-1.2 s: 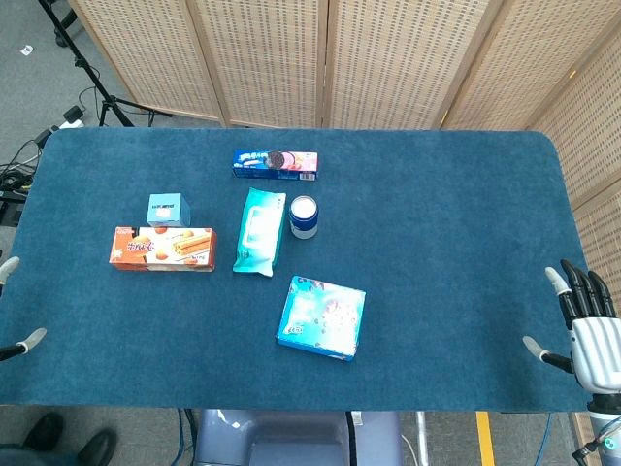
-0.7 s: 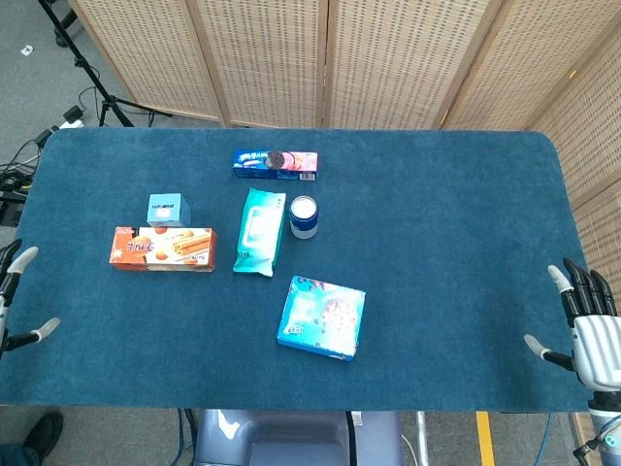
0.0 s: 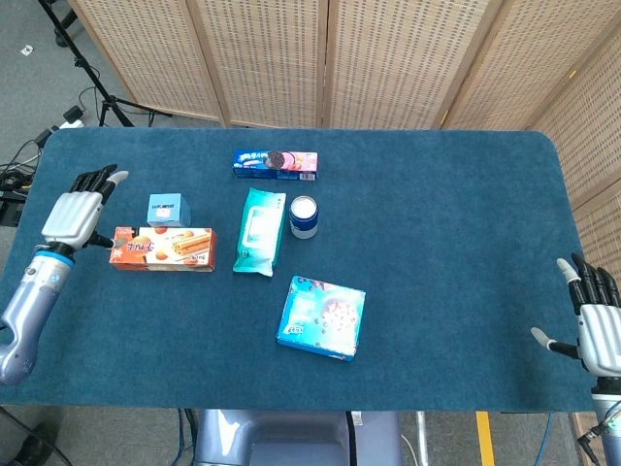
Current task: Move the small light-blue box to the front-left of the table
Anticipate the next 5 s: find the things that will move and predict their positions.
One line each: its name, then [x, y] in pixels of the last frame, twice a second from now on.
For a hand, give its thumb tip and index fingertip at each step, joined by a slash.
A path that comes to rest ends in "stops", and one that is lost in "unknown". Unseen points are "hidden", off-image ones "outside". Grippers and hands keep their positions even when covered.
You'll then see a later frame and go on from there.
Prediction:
small light-blue box: [169, 212] [169, 212] [169, 212] [168, 205] [147, 234] [135, 285] [131, 324] [137, 332] [136, 333] [132, 337] [135, 339]
left robot hand: [126, 241]/[127, 173] [150, 231]/[154, 172] [164, 231]/[171, 185] [169, 222]/[172, 184] [145, 252]/[155, 211] [129, 304]/[144, 263] [119, 344]/[137, 295] [119, 352]/[138, 286] [127, 355]/[145, 300] [125, 353]/[140, 313] [129, 348]/[144, 309]

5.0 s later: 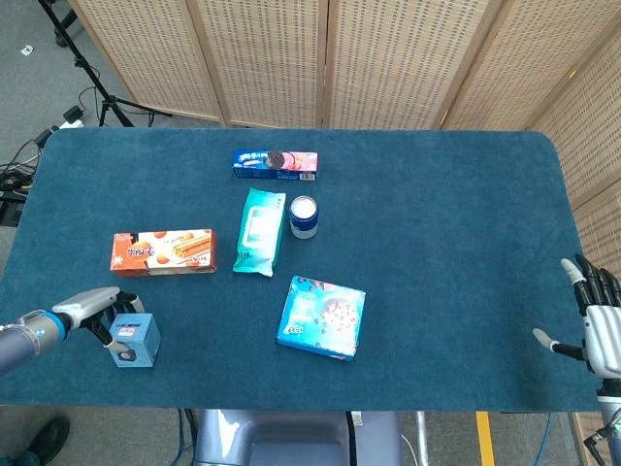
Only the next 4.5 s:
small light-blue box: [135, 340] [139, 331] [140, 307] [140, 307] [140, 310] [143, 318] [143, 356] [141, 360] [140, 348] [140, 348]
left robot hand: [128, 349]/[144, 312] [137, 334]/[155, 275] [133, 332]/[153, 272] [135, 339]/[151, 279] [140, 336]/[152, 280] [142, 338]/[154, 288] [139, 368]/[166, 326] [136, 362]/[165, 315] [133, 340]/[160, 283] [118, 317]/[133, 252]

